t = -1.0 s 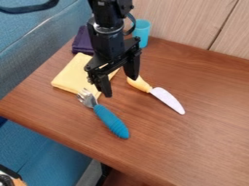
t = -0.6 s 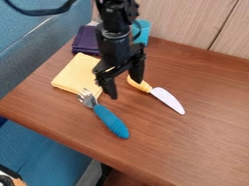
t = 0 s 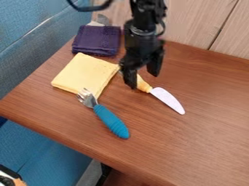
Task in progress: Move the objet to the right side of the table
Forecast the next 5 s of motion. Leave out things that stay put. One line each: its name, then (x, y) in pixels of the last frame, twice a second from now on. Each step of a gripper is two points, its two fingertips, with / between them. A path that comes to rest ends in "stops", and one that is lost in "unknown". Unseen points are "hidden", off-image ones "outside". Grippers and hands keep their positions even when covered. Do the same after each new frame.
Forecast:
yellow-handled toy knife: (156, 94) (156, 94) (153, 96) (174, 72) (198, 58) (207, 63) (204, 67) stops
black robot gripper: (133, 88)/(155, 76) (140, 90)/(153, 83) (137, 93)/(149, 87) (156, 71)/(167, 65) (180, 59)/(191, 52) (190, 63)/(200, 56) (187, 66)/(198, 59) (180, 68)/(198, 55) (179, 57)/(197, 43) (177, 49)/(196, 33) (177, 49)/(196, 33)

